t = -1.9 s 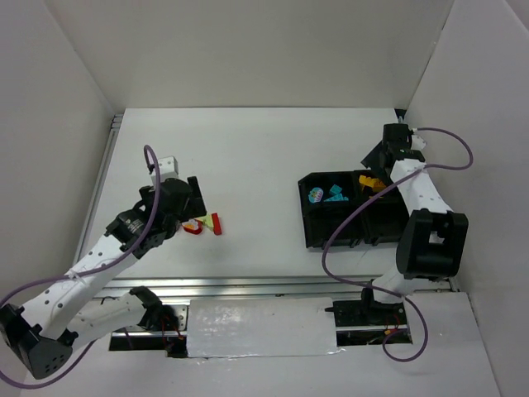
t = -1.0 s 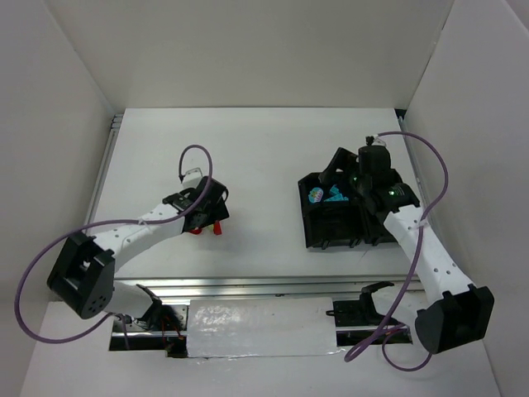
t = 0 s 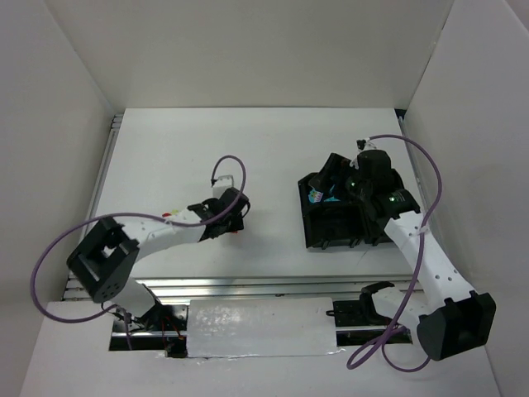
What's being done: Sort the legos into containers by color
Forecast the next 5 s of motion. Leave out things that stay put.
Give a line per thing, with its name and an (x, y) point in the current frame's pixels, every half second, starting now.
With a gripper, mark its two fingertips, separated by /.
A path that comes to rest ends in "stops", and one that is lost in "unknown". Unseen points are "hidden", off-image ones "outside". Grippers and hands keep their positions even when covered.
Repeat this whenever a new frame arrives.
long red brick: (234, 226) (262, 227) (267, 239) (267, 239) (274, 253) (280, 268) (280, 271) (282, 265) (281, 261) (279, 259) (276, 256)
square lime brick: hidden (259, 222) (263, 233) (263, 233) (272, 243) (276, 258) (278, 260) (279, 255) (278, 251) (274, 247) (262, 231)
robot's left gripper: (224, 223)/(239, 221) (255, 223)/(265, 234) (264, 231)/(272, 245) (262, 228)/(271, 244) (259, 223)/(273, 251) (264, 246)/(272, 272) (274, 256)/(277, 272) (275, 257)/(278, 267) (276, 252)/(278, 263) (271, 249)/(274, 260) (258, 233)/(262, 243)
robot's right gripper: (310, 181)/(334, 190) (269, 219)/(287, 220) (262, 234)/(277, 234) (262, 231)/(270, 231) (270, 245)/(275, 239) (278, 262)/(277, 253) (280, 266)/(278, 256) (279, 269)/(275, 250) (278, 260)/(277, 250) (277, 259)/(275, 248) (274, 257)/(273, 247)

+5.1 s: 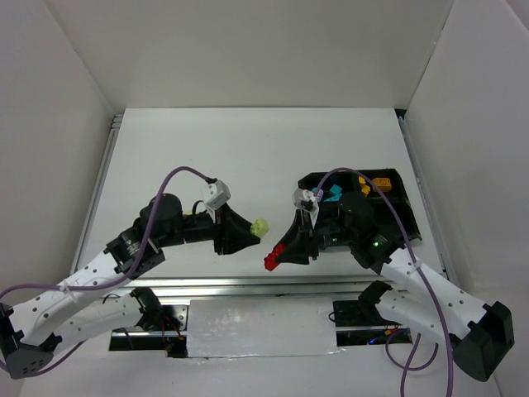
long red brick: (275, 256) (303, 210) (335, 216) (345, 232) stops
square lime brick: (260, 227) (255, 219) (259, 220) (275, 224) (287, 229) (311, 219) (355, 207) (380, 219) hidden hidden hidden
rounded red flower brick: hidden hidden hidden hidden (185, 220) (185, 220) hidden (192, 225) stops
robot's left gripper: (256, 228)/(260, 239) (250, 220)/(256, 229) (253, 222)/(260, 230) (274, 227)/(280, 237) (283, 226)/(289, 237) (269, 211)/(290, 232) (194, 207)/(222, 201) (170, 221)/(195, 207) (173, 228)/(196, 211) (178, 228)/(197, 208) (187, 224)/(201, 209)
robot's right gripper: (274, 258)/(273, 248) (309, 200)/(319, 201) (325, 202)/(349, 214) (303, 199)/(324, 211) (281, 221)/(284, 223) (287, 213)/(292, 216) (385, 197)/(389, 204) (387, 193)/(402, 218) (342, 188)/(365, 205) (328, 193)/(353, 206) (321, 193)/(345, 204)

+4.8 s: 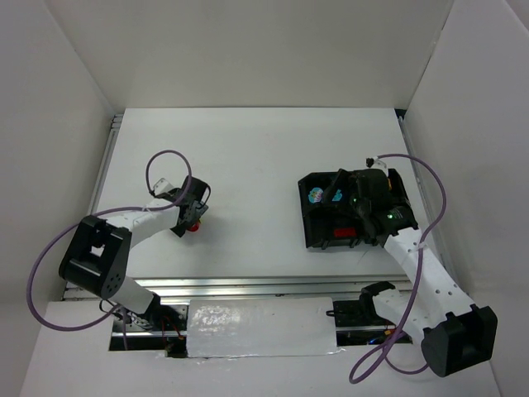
rounded red flower brick: (192, 225) (211, 220) (257, 215) (271, 226) (273, 238) (275, 250) (274, 249) (267, 239) (257, 228) (232, 218) (234, 227)
flat lime brick: (198, 219) hidden (264, 221) (277, 236) (279, 250) (282, 262) (285, 257) (286, 246) (287, 237) hidden hidden
robot's left gripper: (182, 228)/(198, 211) (202, 222)/(218, 210) (256, 221)/(270, 230) (268, 224)/(280, 240) (264, 223)/(278, 247) (269, 250)/(272, 268) (272, 254)/(274, 264) (270, 248)/(272, 259) (256, 232)/(260, 243) (223, 216)/(233, 224) (226, 233)/(236, 240)
robot's right gripper: (323, 193)/(348, 205) (313, 194)/(336, 203) (281, 203)/(298, 211) (267, 228)/(274, 229) (270, 238)/(274, 233) (275, 261)/(274, 252) (276, 270)/(271, 247) (278, 260)/(276, 249) (277, 249)/(278, 240) (338, 191)/(348, 196) (385, 206)/(392, 215)

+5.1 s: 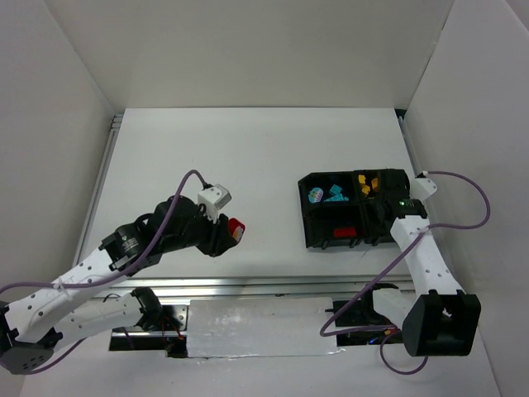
rounded red flower brick: (236, 230) (253, 236) (272, 245) (298, 236) (325, 225) (337, 221) (330, 226) (329, 226) (329, 226) (329, 226) hidden
red sloped brick: hidden hidden hidden hidden hidden hidden (169, 219) (169, 219) (171, 221) (224, 208) (257, 225)
small lime brick: hidden hidden hidden hidden hidden hidden (171, 213) hidden hidden (241, 211) (261, 232)
robot's left gripper: (227, 234)/(237, 241) (247, 238)/(253, 247) (270, 248)/(270, 258) (273, 250)/(273, 260) (231, 211)/(256, 215) (157, 209)/(183, 193) (151, 225)/(172, 204) (158, 228)/(173, 205) (167, 222)/(173, 211) (214, 208)/(226, 204) (270, 240)/(276, 257)
robot's right gripper: (383, 203)/(396, 219) (328, 186)/(349, 199) (290, 249)/(287, 225) (272, 248)/(271, 241) (295, 197)/(305, 197) (332, 204)/(358, 216) (326, 198)/(352, 208) (310, 209)/(335, 214) (307, 212)/(332, 215) (291, 214)/(310, 218) (272, 221)/(288, 223)

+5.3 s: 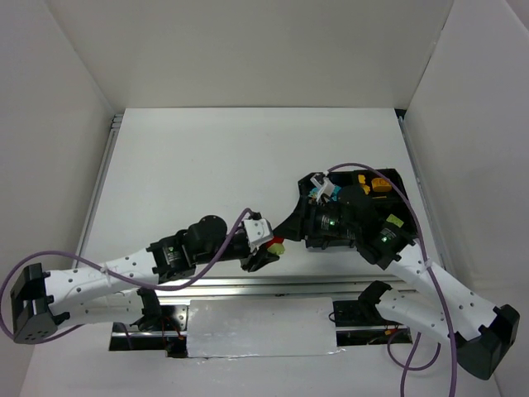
red sloped brick: (275, 241) hidden (278, 238) (284, 252) (286, 263) (286, 264) (284, 264) (283, 263) (273, 241) (275, 218) (311, 211)
small lime brick: (276, 248) (276, 248) (278, 248) (286, 262) (290, 273) hidden (291, 274) (290, 273) (282, 253) (299, 226) (364, 225)
robot's left gripper: (274, 239)/(279, 257) (273, 238)/(279, 255) (269, 227)/(282, 257) (271, 239)/(278, 271) (286, 263)/(283, 288) (288, 267)/(288, 279) (287, 268)/(285, 282) (286, 267)/(285, 281) (276, 250)/(277, 262) (269, 219)/(274, 228) (302, 221)/(309, 226)
robot's right gripper: (272, 230)/(283, 231) (268, 240)/(278, 239) (270, 241)/(276, 240) (285, 256)/(285, 246) (287, 270)/(285, 258) (287, 270)/(285, 258) (289, 279)/(285, 255) (287, 274)/(285, 263) (280, 261)/(280, 251) (289, 231)/(296, 228) (379, 200)/(386, 210)

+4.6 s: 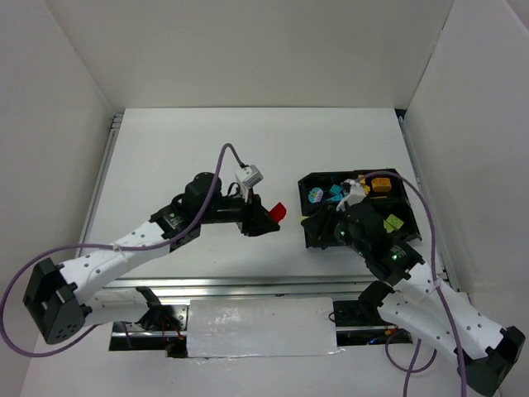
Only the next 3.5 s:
red sloped brick: (277, 213) (321, 210) (331, 216) (325, 231) stops
small lime brick: (306, 219) (381, 227) hidden (375, 231) stops
robot's left gripper: (274, 219)/(280, 226) (314, 218)/(321, 223) (322, 224)/(330, 228) (324, 222)/(339, 230) (320, 211)/(340, 221) (208, 167)/(238, 163) (102, 200)/(138, 185) (49, 245)/(82, 225)
robot's right gripper: (304, 220)/(313, 220) (386, 201)/(392, 211) (382, 195)/(395, 220) (386, 181)/(400, 206) (376, 182)/(392, 205) (345, 181)/(371, 193) (404, 212)/(436, 218) (422, 248)/(453, 251)

